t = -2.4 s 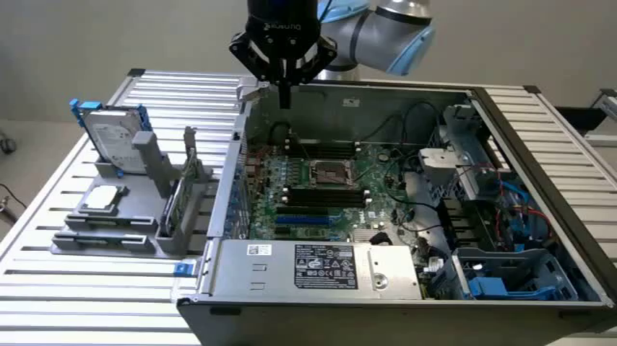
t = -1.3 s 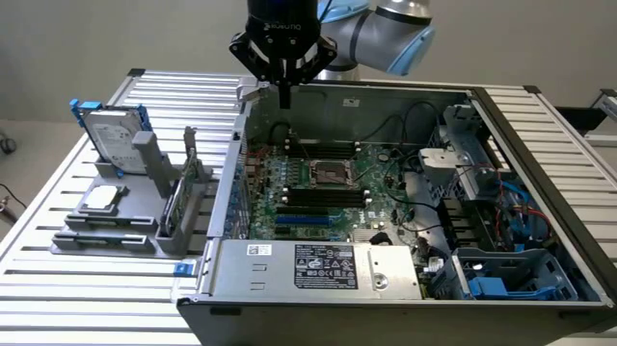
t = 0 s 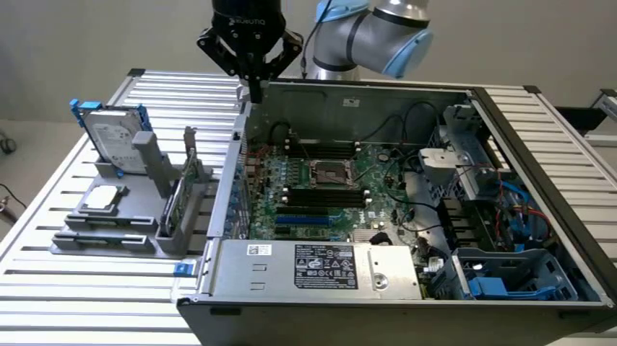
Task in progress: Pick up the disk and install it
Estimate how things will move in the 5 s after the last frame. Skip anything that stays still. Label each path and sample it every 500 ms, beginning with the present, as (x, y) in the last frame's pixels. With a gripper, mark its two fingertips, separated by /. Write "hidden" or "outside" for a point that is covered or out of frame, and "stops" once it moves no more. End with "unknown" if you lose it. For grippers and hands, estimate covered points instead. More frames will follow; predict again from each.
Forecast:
gripper: (260, 99)/(259, 99) (244, 96)/(244, 96) (229, 92)/(229, 92) (215, 88)/(215, 88) (202, 84)/(201, 84) (188, 80)/(188, 80) (174, 77)/(174, 77) (159, 75)/(159, 75) (143, 73)/(143, 73) (126, 72)/(126, 72) (112, 72)/(112, 72)

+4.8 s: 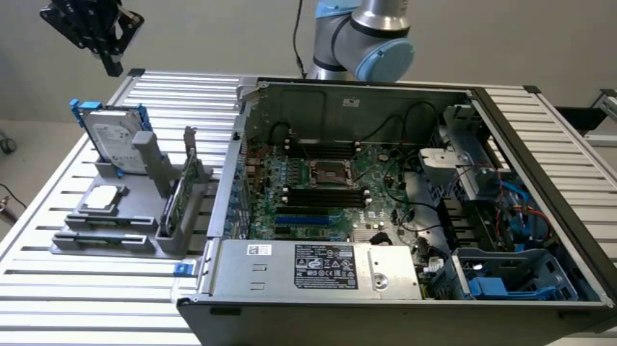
gripper: (118, 72)/(117, 72) (104, 72)/(103, 72) (91, 72)/(91, 72) (86, 72)/(85, 72) stops

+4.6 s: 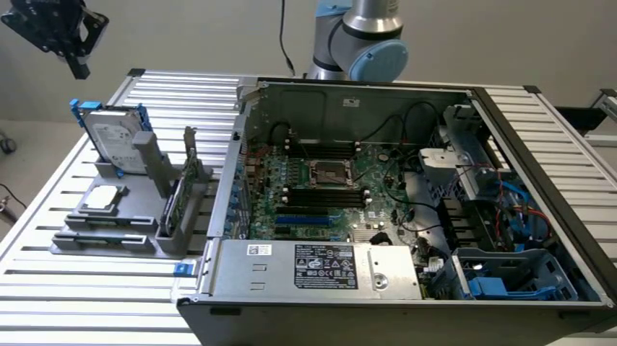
gripper: (83, 75)/(82, 75) (83, 75)/(82, 75) (83, 77)/(83, 77) (84, 78)/(83, 78) (85, 80)/(84, 80) (85, 81)/(85, 81) (86, 83)/(86, 83) (87, 84)/(86, 84) stops

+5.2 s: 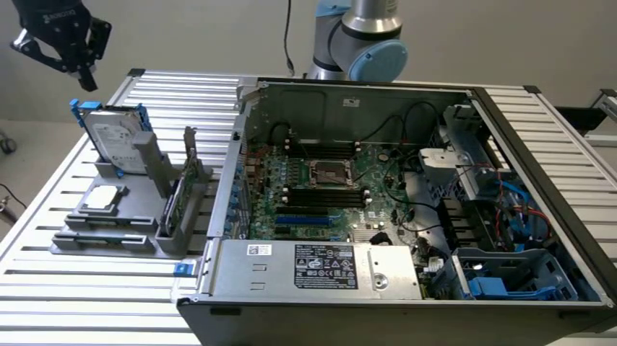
gripper: (90, 88)/(89, 88) (90, 88)/(90, 88) (90, 88)/(90, 88) (90, 88)/(90, 88) (90, 88)/(89, 89) (89, 89)/(89, 89) (89, 89)/(89, 89) (89, 89)/(88, 89) (91, 87)/(84, 91) (95, 82)/(79, 94) (96, 81)/(79, 96)

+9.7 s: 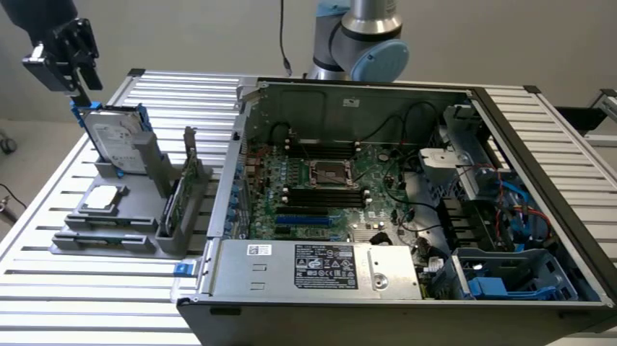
gripper: (95, 88)/(84, 104) (95, 88)/(84, 105) (94, 90)/(84, 107) (94, 94)/(84, 110) (96, 98)/(86, 115) (99, 103)/(89, 120) (100, 107)/(91, 123) stops

